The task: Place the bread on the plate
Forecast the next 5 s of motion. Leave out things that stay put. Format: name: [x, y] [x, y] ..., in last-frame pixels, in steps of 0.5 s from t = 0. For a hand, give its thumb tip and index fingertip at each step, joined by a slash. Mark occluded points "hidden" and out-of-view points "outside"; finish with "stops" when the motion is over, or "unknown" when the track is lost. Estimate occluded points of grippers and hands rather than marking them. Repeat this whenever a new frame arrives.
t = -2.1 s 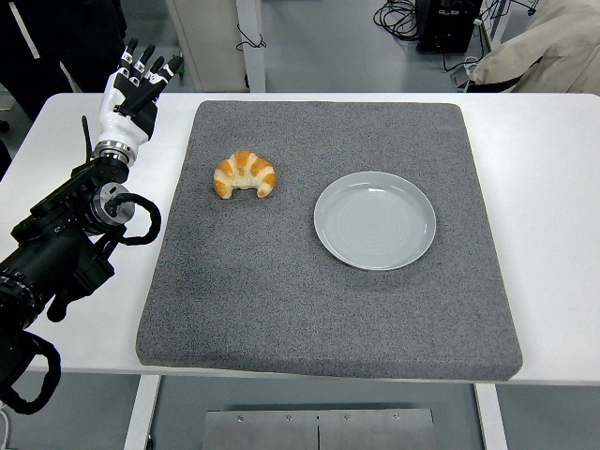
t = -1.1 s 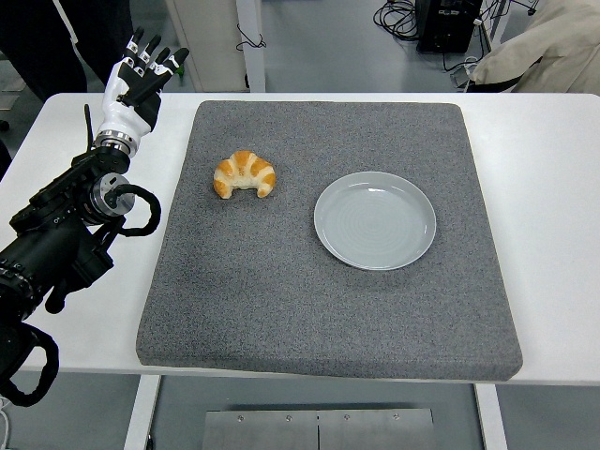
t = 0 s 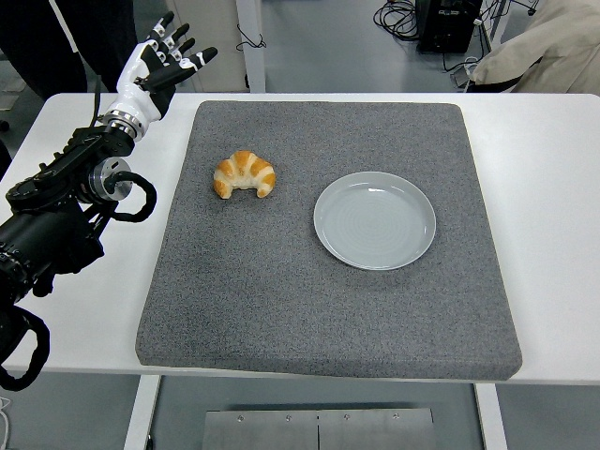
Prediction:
black and white robot hand: [215, 51]/[172, 14] [251, 73]/[219, 15] [259, 115]/[248, 39] [260, 151]/[266, 69] [254, 175]/[269, 94] [241, 196]/[262, 118] [239, 196]/[261, 118] [237, 200]/[258, 124] [245, 197]/[262, 122] [249, 198]/[265, 131] [250, 197]/[267, 147]

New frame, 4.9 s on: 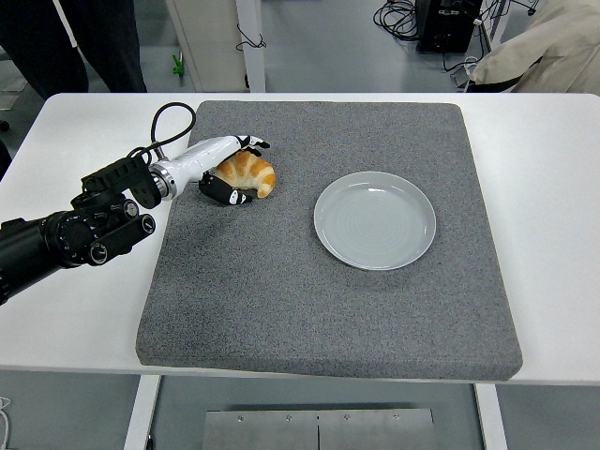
croissant: [245, 173] [241, 170] [240, 128] [246, 92] [301, 87] [344, 110] [365, 140] [366, 172] [367, 194] [365, 208] [362, 216]
black and white robot hand: [250, 200]/[268, 145] [248, 188]/[262, 154] [247, 146]/[261, 111] [255, 111]/[268, 73] [309, 108]/[327, 68] [351, 130]/[376, 85] [370, 160]/[399, 116] [369, 190]/[399, 146] [371, 212]/[400, 168] [369, 226]/[399, 182] [366, 236]/[396, 190]

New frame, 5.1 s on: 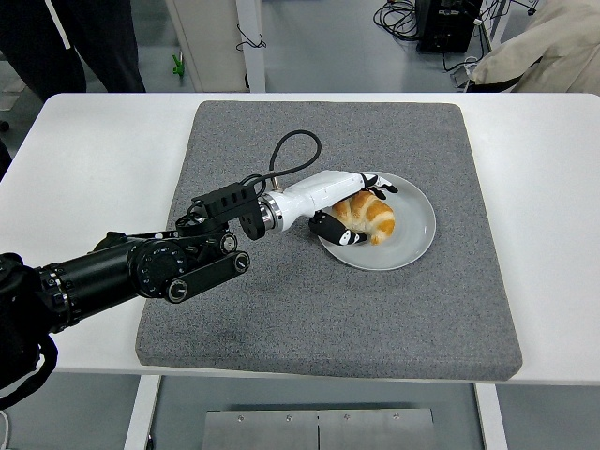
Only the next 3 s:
black and white robot hand: [366, 237]/[396, 191] [368, 242]/[397, 188] [370, 237]/[399, 158] [364, 184]/[375, 94] [323, 118]/[299, 38] [288, 82]/[246, 27] [253, 67]/[207, 33]

